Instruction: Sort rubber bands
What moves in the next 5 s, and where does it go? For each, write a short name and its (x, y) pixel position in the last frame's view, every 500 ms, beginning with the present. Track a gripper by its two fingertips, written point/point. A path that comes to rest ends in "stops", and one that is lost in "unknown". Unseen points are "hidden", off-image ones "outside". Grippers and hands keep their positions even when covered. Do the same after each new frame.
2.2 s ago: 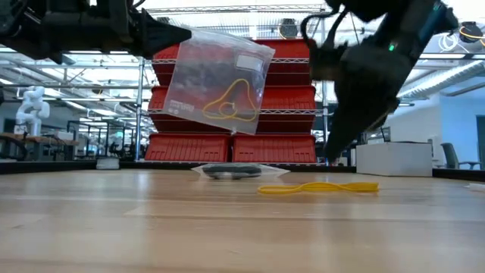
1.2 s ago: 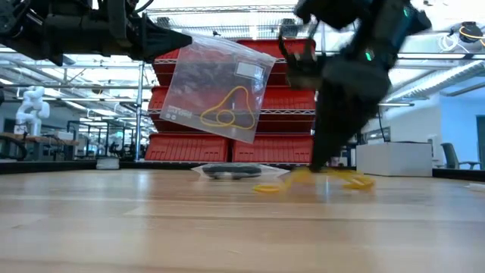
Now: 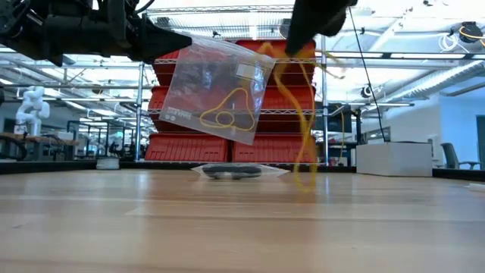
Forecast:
yellow rubber band: (303, 74) (328, 147) (356, 169) (354, 180) (352, 182) (327, 148) (297, 105) (270, 69) (249, 43) (227, 18) (230, 22)
yellow rubber band: (296, 125) (313, 164) (330, 180) stops
robot's right gripper: (288, 55)/(288, 55) (319, 124)/(319, 124) (355, 161)/(355, 159) (345, 160)/(341, 156) (344, 184)/(341, 179) (335, 180)/(335, 180) (304, 113)/(304, 113) (244, 21)/(244, 21) outside (229, 3)/(229, 3) (236, 9)/(236, 9)

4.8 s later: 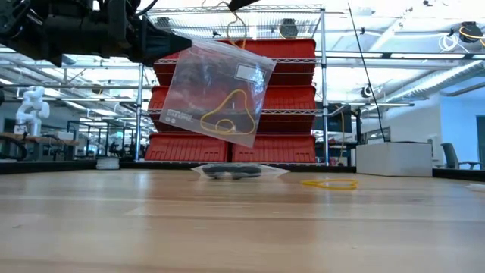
yellow rubber band: (229, 114) (228, 116) (228, 116) (228, 114) (228, 114) (228, 114) (228, 114) (228, 114) (229, 113) (218, 117) (215, 122)
yellow rubber band: (230, 22) (231, 21) (229, 21) (226, 23) (225, 20) (224, 20) (225, 24) (220, 41) (215, 59) (217, 75) (217, 95)
robot's right gripper: (231, 9)/(231, 9) (234, 5)/(234, 5) (233, 2)/(233, 2) (231, 8)/(231, 8) (229, 4)/(229, 4) (229, 5)/(229, 5) (230, 9)/(230, 9) (232, 9)/(232, 9) (224, 39)/(224, 39) (225, 58)/(225, 58) (222, 65)/(226, 67)

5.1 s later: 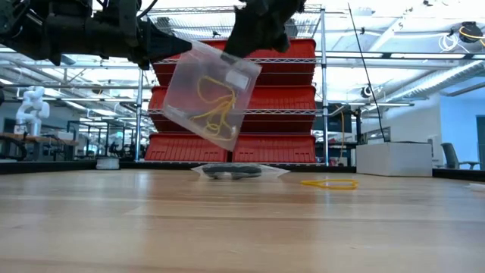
clear zip bag: (212, 94) (216, 93) (216, 93) (216, 92) (220, 78) (218, 84) (225, 80) (226, 87) (224, 94) (221, 98) (220, 100)
yellow rubber band: (215, 124) (224, 121) (225, 121) (225, 120) (232, 105) (227, 111) (234, 98) (231, 109) (226, 122) (226, 125) (224, 127)
yellow rubber band: (217, 99) (222, 108) (223, 108) (222, 108) (226, 93) (222, 101) (231, 92) (226, 103) (220, 115) (222, 120) (221, 121)
robot's left gripper: (191, 46)/(191, 46) (191, 46)/(191, 46) (191, 46)/(191, 46) (191, 46)/(191, 46) (192, 35)/(192, 35) (193, 40)/(193, 40) (195, 50)/(195, 50) (198, 50)/(198, 50) (197, 54)/(197, 54) (197, 59)/(197, 59) (197, 61)/(197, 61)
robot's right gripper: (222, 58)/(227, 61) (274, 57)/(278, 60) (293, 99)/(295, 102) (273, 69)/(275, 73) (270, 53)/(272, 63) (250, 61)/(252, 65) (235, 49)/(235, 49) (237, 61)/(237, 61) (264, 89)/(267, 91) (338, 139)/(330, 142) (348, 183)/(342, 182)

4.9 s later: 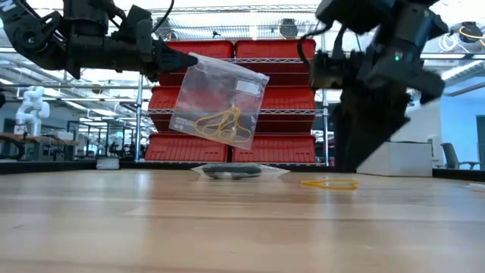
robot's right gripper: (345, 170)/(339, 170) (337, 179)/(337, 179) (320, 174)/(320, 174) (317, 176)/(316, 175) (319, 184)/(319, 183) (335, 174)/(335, 174) (334, 182)/(333, 182) (335, 178)/(334, 178) (342, 179)/(344, 180) (342, 178)/(344, 180) (338, 181)/(340, 182)

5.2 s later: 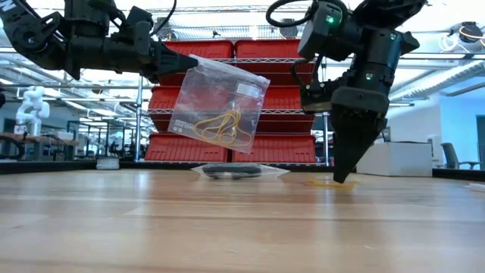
yellow rubber band: (333, 184) (335, 183) (335, 182) (334, 181) (315, 168) (296, 154) (235, 89) (216, 59) (215, 47) (216, 40) (217, 44)
robot's right gripper: (338, 181)/(340, 182) (365, 178)/(350, 169) (331, 180)/(320, 168) (336, 195)/(325, 189) (335, 200)/(334, 200) (297, 155)/(297, 155) (240, 82)/(240, 82) (221, 38)/(221, 38) (217, 30)/(217, 30) (219, 18)/(219, 18) (220, 27)/(220, 27)

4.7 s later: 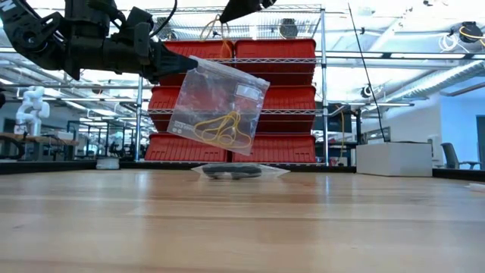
clear zip bag: (219, 105) (219, 105) (219, 105) (219, 105) (219, 104) (220, 104) (220, 104) (219, 104) (217, 104) (209, 105) (220, 103)
yellow rubber band: (224, 131) (224, 131) (224, 131) (224, 131) (224, 131) (224, 131) (224, 131) (222, 132) (219, 132) (212, 138) (226, 133)
yellow rubber band: (221, 126) (221, 126) (221, 126) (221, 126) (221, 126) (221, 126) (221, 125) (219, 126) (217, 125) (209, 130) (224, 126)
yellow rubber band: (217, 39) (217, 49) (218, 49) (216, 48) (217, 47) (218, 47) (222, 55) (225, 72) (225, 69) (213, 101) (216, 122)
robot's right gripper: (220, 22)/(220, 22) (219, 31)/(219, 31) (219, 33)/(219, 33) (219, 31)/(219, 31) (219, 30)/(219, 30) (219, 27)/(219, 27) (226, 40)/(226, 40) (232, 66)/(232, 66) (233, 73)/(233, 73) (238, 80)/(241, 85) (273, 56)/(274, 61)

